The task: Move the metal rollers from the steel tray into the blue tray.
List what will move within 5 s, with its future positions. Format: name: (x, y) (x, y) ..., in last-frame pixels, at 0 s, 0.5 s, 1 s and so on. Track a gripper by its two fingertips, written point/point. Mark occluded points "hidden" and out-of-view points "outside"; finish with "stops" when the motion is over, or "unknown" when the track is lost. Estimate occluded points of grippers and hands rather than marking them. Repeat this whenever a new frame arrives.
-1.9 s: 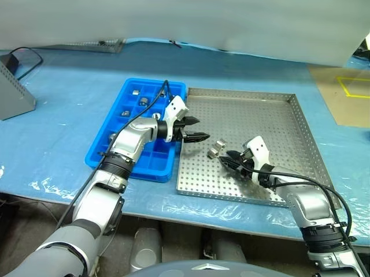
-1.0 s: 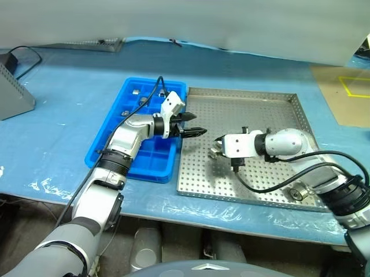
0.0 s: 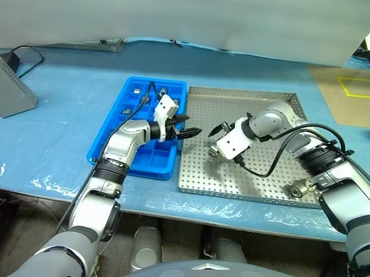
metal roller: hidden hidden hidden (228, 125) (224, 121) (218, 109) (214, 113) (215, 112) (215, 110) (212, 106) (203, 97)
metal roller: (214, 151) (214, 150) (215, 146) (222, 123) (227, 108) (224, 93) (219, 98) (220, 97) (222, 96) (225, 98) (230, 102)
left gripper: (190, 117)/(202, 130) (189, 118)/(202, 131) (189, 119)/(202, 131) (191, 117)/(203, 128) (201, 113)/(213, 124) (210, 113)/(221, 118) (214, 107)/(221, 110) (218, 109)/(224, 112) (220, 109)/(226, 112) (217, 105)/(222, 109) (209, 96)/(213, 100)
right gripper: (219, 152)/(208, 137) (217, 154)/(208, 140) (215, 150)/(211, 142) (217, 127)/(218, 120) (221, 107)/(225, 105) (218, 93)/(222, 90) (212, 98)/(216, 95) (213, 97)/(217, 94) (215, 96)/(219, 93) (218, 97)/(222, 94) (223, 101)/(227, 98)

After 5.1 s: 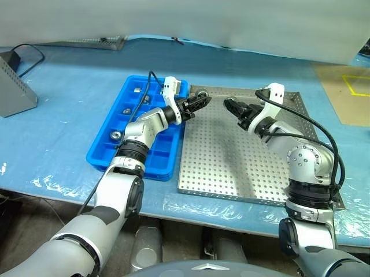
metal roller: (202, 95) (210, 112) (213, 118) (210, 117) (179, 95) (142, 114) (149, 128) (143, 134) (134, 141) (136, 146) (140, 150)
metal roller: (231, 103) (250, 129) (253, 144) (241, 145) (242, 145) (248, 149) hidden hidden hidden hidden hidden
metal roller: hidden (310, 186) hidden hidden hidden hidden (324, 200) stops
left gripper: (207, 95)/(212, 98) (214, 113)/(219, 118) (217, 118)/(221, 123) (214, 118)/(219, 123) (183, 96)/(187, 101) (147, 115)/(151, 119) (153, 129)/(157, 133) (148, 135)/(152, 140) (138, 141)/(143, 146) (137, 140)/(144, 146) (142, 130)/(154, 137)
right gripper: (224, 102)/(228, 99) (242, 128)/(247, 125) (246, 142)/(252, 140) (237, 136)/(249, 137) (224, 112)/(237, 113) (187, 118)/(198, 111) (185, 123)/(195, 115) (186, 128)/(196, 120) (186, 133)/(197, 124) (187, 133)/(198, 124) (193, 131)/(204, 122)

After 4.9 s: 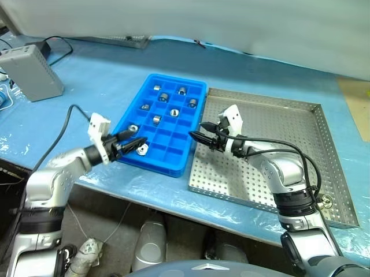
metal roller: (142, 149) (135, 152) hidden hidden hidden hidden hidden (125, 157) (136, 152) (145, 148) (147, 147)
metal roller: hidden hidden (235, 143) (236, 143) (238, 144) (238, 144) (236, 137) (215, 118) (177, 114) (173, 123) (172, 134)
metal roller: hidden hidden (290, 184) (291, 185) hidden hidden hidden hidden (313, 204) (320, 213) (322, 214)
metal roller: (325, 201) hidden (300, 180) hidden hidden hidden hidden hidden (324, 201) (332, 210) (334, 212)
left gripper: (135, 132)/(147, 139) (182, 118)/(191, 128) (208, 117)/(217, 127) (201, 122)/(210, 132) (193, 121)/(202, 130) (190, 123)/(199, 132) (185, 120)/(194, 129) (163, 108)/(173, 116) (131, 110)/(144, 116) (132, 115)/(146, 121) (144, 114)/(156, 120)
right gripper: (188, 133)/(199, 123) (226, 124)/(241, 119) (258, 124)/(278, 122) (238, 124)/(255, 122) (228, 132)/(243, 129) (228, 143)/(239, 139) (226, 136)/(236, 133) (205, 118)/(214, 113) (168, 116)/(176, 109) (167, 122)/(176, 113) (175, 125)/(186, 114)

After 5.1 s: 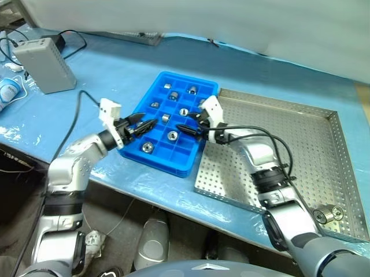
metal roller: (147, 147) hidden hidden hidden hidden hidden hidden (118, 161) stops
metal roller: (323, 215) (302, 195) (292, 186) (295, 186) (294, 170) (286, 142) (278, 113) (257, 91) (241, 90) (238, 94) (238, 96)
metal roller: (335, 212) hidden hidden (305, 184) (303, 176) (290, 149) (276, 123) (254, 105) (238, 105) (235, 108) (235, 109)
left gripper: (145, 114)/(158, 120) (192, 113)/(202, 121) (208, 120)/(217, 130) (205, 123)/(214, 133) (204, 123)/(213, 133) (205, 122)/(215, 132) (206, 121)/(217, 130) (219, 113)/(230, 119) (230, 107)/(240, 110) (232, 109)/(241, 111) (234, 110)/(241, 112)
right gripper: (176, 126)/(187, 114) (234, 140)/(250, 132) (267, 163)/(285, 155) (287, 181)/(303, 172) (286, 173)/(298, 167) (278, 142)/(287, 138) (270, 111)/(276, 109) (250, 90)/(254, 89) (233, 90)/(237, 89) (230, 93)/(234, 92) (230, 94)/(234, 93)

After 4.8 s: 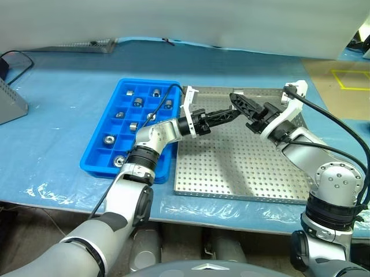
metal roller: (119, 161) (120, 161) (120, 161) (120, 161) hidden hidden (125, 158) stops
metal roller: (238, 96) (239, 96) (237, 98) (234, 100) (246, 95) (246, 115) (232, 131) (228, 135) (226, 136) (226, 137) (221, 135)
metal roller: (235, 109) (234, 110) (233, 111) (230, 111) (220, 110) (198, 107) (168, 113) (164, 120) (168, 125) (169, 127) (169, 129)
left gripper: (234, 110)/(241, 112) (235, 109)/(241, 111) (234, 109)/(239, 112) (231, 109)/(236, 113) (224, 108)/(229, 112) (203, 104)/(208, 107) (172, 111)/(176, 115) (168, 117)/(172, 122) (171, 122)/(175, 127) (168, 120)/(176, 128) (159, 97)/(168, 104)
right gripper: (230, 94)/(234, 93) (230, 94)/(234, 93) (229, 95)/(233, 95) (226, 98)/(230, 97) (237, 94)/(242, 93) (239, 115)/(244, 113) (226, 133)/(232, 130) (222, 137)/(228, 134) (220, 139)/(227, 135) (220, 139)/(227, 136) (214, 138)/(221, 134)

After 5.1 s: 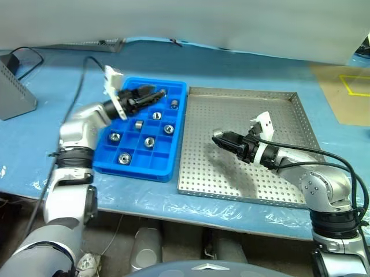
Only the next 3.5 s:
metal roller: (124, 158) (128, 156) (149, 148) (154, 146) (152, 147) (149, 148) (136, 153) (127, 156)
metal roller: (149, 142) (153, 140) (173, 137) (180, 137) (177, 137) (174, 137) (160, 139) (151, 141)
metal roller: (218, 134) (182, 143) (166, 154) (176, 151) (182, 153) (180, 160) (167, 162) (160, 163)
metal roller: (169, 129) (173, 128) (193, 128) hidden (198, 128) (195, 128) (180, 128) (171, 128)
left gripper: (155, 87)/(165, 93) (137, 126)/(145, 137) (124, 145)/(133, 156) (134, 139)/(144, 149) (144, 134)/(152, 144) (151, 126)/(158, 137) (170, 112)/(179, 121) (183, 102)/(193, 110)
right gripper: (212, 138)/(219, 133) (179, 149)/(184, 138) (164, 160)/(170, 149) (173, 157)/(179, 146) (182, 150)/(189, 139) (195, 138)/(207, 125) (227, 125)/(246, 118) (246, 117)/(269, 114)

